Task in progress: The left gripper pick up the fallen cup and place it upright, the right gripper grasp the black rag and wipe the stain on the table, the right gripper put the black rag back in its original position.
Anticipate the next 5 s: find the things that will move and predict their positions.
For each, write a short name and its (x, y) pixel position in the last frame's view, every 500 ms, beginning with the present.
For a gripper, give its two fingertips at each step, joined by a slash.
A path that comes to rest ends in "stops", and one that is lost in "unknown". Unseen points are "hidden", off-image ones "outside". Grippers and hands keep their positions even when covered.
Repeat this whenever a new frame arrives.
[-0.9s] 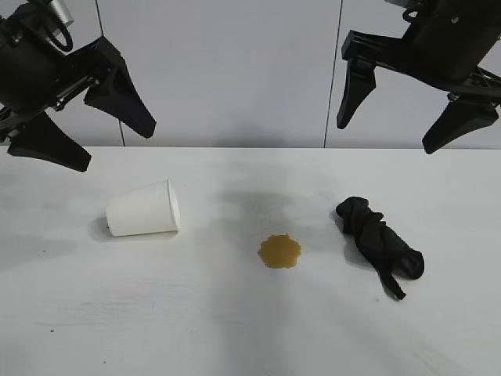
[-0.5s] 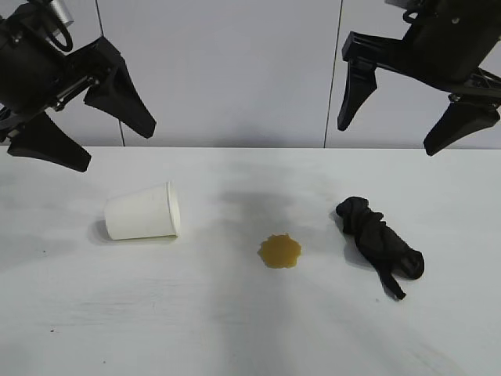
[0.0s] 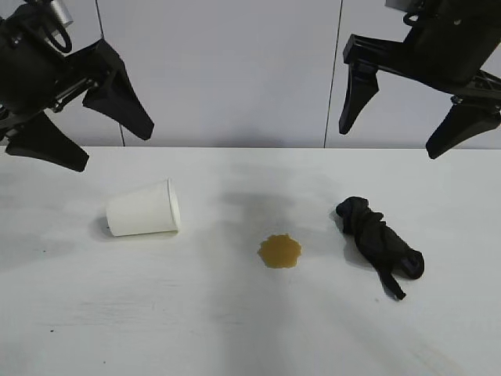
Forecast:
white paper cup: (144, 210) (144, 211) (144, 211) (144, 211) (144, 211) (161, 203) (159, 165) (149, 197) (137, 226) (131, 230) (129, 230)
robot's left gripper: (103, 169)/(145, 147) (91, 149)/(110, 170) (145, 189)/(148, 222) (157, 204)/(162, 238) (159, 215)/(165, 247) (168, 217)/(173, 235) (181, 149)/(186, 158) (159, 190)/(162, 205) (159, 214)/(163, 237) (129, 155)/(152, 150) (100, 145)/(143, 139)
robot's right gripper: (360, 141)/(416, 156) (362, 143)/(418, 158) (365, 144)/(422, 158) (365, 144)/(422, 157) (365, 144)/(422, 157) (365, 144)/(422, 157) (365, 145)/(422, 157) (365, 145)/(422, 157) (365, 145)/(421, 157) (366, 146)/(421, 156) (362, 190)/(414, 196)

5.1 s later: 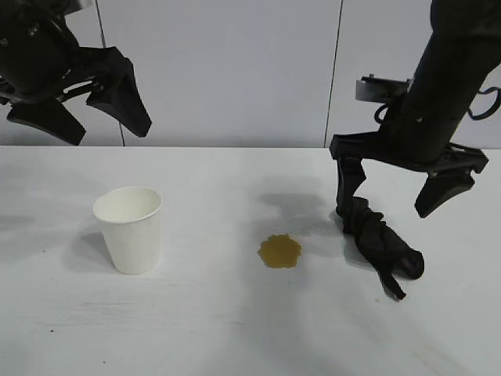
black rag: (380, 242) (379, 241) (319, 187) (298, 230) (334, 234) (294, 264) (298, 263) (301, 262) (289, 269) (341, 232) (367, 237)
robot's left gripper: (99, 147)/(142, 142) (98, 150)/(141, 144) (98, 150)/(141, 144) (98, 153)/(141, 147) (98, 153)/(141, 147) (97, 153)/(141, 147) (97, 153)/(141, 147) (98, 150)/(141, 144) (98, 150)/(141, 144) (98, 151)/(141, 145) (99, 160)/(143, 151)
robot's right gripper: (357, 213)/(407, 217) (368, 247)/(376, 248) (312, 182)/(320, 183) (264, 256)/(272, 256) (325, 238)/(332, 237) (271, 260)/(279, 259) (301, 250)/(309, 250) (315, 247)/(322, 247) (282, 261)/(290, 260) (365, 240)/(373, 239) (364, 195)/(417, 194)

